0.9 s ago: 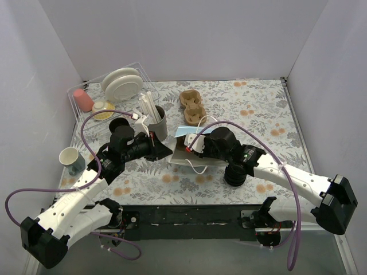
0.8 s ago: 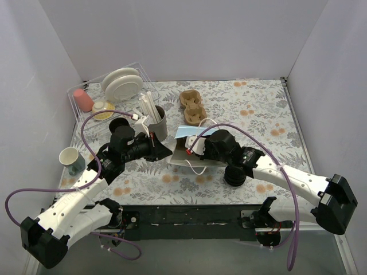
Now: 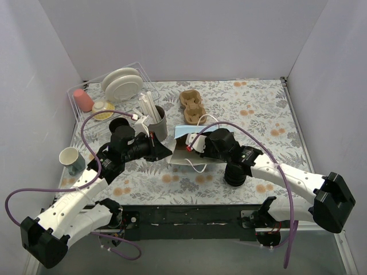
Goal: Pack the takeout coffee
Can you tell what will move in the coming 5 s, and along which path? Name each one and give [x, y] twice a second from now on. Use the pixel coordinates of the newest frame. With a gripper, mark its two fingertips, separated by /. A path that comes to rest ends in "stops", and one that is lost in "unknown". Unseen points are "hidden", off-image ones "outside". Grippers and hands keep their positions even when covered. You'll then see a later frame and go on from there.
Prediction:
light blue paper bag: [197, 146] [197, 142] [196, 137] [196, 125] stops
white wrapped straw: [144, 117] [144, 117] hidden hidden hidden [144, 117] [144, 117] [144, 117] [143, 117] [136, 108] [143, 81]
robot's left gripper: [171, 152]/[172, 152] [173, 148]/[174, 148] [172, 147]/[177, 145] [169, 132]/[182, 129] [161, 111]/[178, 110] [137, 112]/[158, 106] [134, 116]/[145, 109] [133, 114]/[140, 110] [133, 111]/[135, 109] [123, 94]/[125, 93] [130, 64]/[132, 63]
robot's right gripper: [205, 145]/[206, 140] [203, 141]/[205, 134] [204, 135]/[207, 128] [203, 114]/[207, 107] [207, 98]/[215, 88] [209, 112]/[230, 99] [212, 122]/[231, 108] [212, 123]/[231, 107] [211, 122]/[230, 107] [210, 119]/[229, 104] [210, 116]/[230, 101]

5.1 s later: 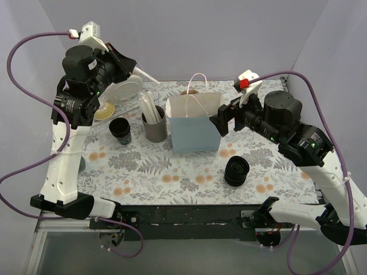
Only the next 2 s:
white wrapped straw: [146, 75] [168, 89] hidden hidden hidden
robot's left gripper: [134, 61]/[135, 61] [153, 71]/[154, 71] [160, 98]/[165, 96] [156, 99]/[171, 94] [153, 103]/[168, 100]
robot's right gripper: [210, 116]/[230, 102] [212, 115]/[232, 101] [214, 116]/[235, 106] [213, 116]/[235, 111] [207, 113]/[229, 112]

